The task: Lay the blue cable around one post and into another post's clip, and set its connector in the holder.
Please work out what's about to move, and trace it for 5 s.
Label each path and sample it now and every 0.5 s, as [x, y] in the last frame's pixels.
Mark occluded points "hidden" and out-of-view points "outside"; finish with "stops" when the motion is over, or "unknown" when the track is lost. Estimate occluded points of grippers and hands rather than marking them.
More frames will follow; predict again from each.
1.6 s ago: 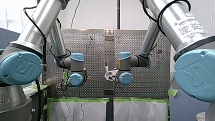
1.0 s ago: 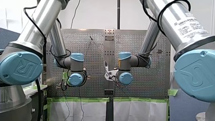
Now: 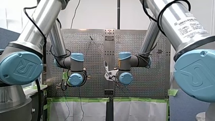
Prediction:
robot's left gripper: [84, 74] [84, 74] [84, 74] [84, 74] [84, 74] [84, 74] [84, 74] [84, 74] [85, 76] [85, 79] [85, 79]
robot's right gripper: [115, 71] [115, 71] [115, 71] [115, 71] [115, 71] [115, 71] [115, 71] [115, 71] [114, 73] [114, 79] [114, 79]

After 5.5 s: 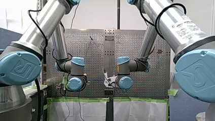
blue cable: [79, 100] [85, 99] [88, 94] [89, 87] [88, 80] [82, 74] [77, 72] [78, 71] [78, 69] [80, 69] [81, 71]
robot's left gripper: [85, 79] [91, 76] [91, 69] [91, 58] [89, 45] [83, 31] [80, 32] [80, 28] [82, 27] [82, 28] [81, 32]
robot's right gripper: [114, 79] [117, 73] [118, 66] [117, 52] [118, 38] [120, 30] [118, 35] [119, 36] [121, 32] [120, 28] [120, 24]

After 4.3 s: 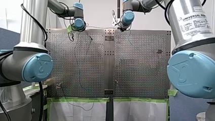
blue cable: [79, 68] [80, 70] [81, 72] [82, 74] [81, 76] [82, 75] [86, 72] [87, 67] [91, 67] [95, 69] [97, 70]
robot's left gripper: [82, 27] [81, 31] [83, 35] [84, 41] stops
robot's right gripper: [121, 29] [120, 26] [120, 24] [119, 29] [117, 36] [122, 48] [124, 62] [129, 76] [135, 93] [143, 107] outside

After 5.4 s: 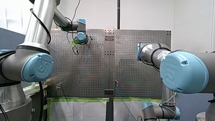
robot's left gripper: [84, 41] [84, 41] [84, 41] [84, 41] [84, 41] [84, 41] [84, 42] [86, 42] [86, 44] stops
robot's right gripper: outside outside [147, 112] [143, 98] [144, 91] [141, 87] stops

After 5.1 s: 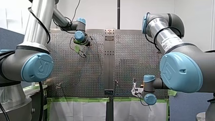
robot's left gripper: [88, 44] [86, 43] [80, 42] [76, 33] [78, 29] [80, 25] [80, 26] [79, 28] stops

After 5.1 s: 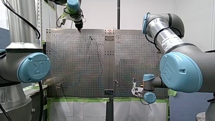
robot's left gripper: [80, 28] [80, 28] [80, 28] [80, 28] [81, 28] [88, 33] [93, 47] [101, 63] [99, 77] [94, 90] [97, 90]
robot's right gripper: [141, 88] [141, 88] [141, 88] [141, 88] [141, 88] [141, 88] [141, 88] [141, 88] [139, 85] [137, 79] [133, 76]

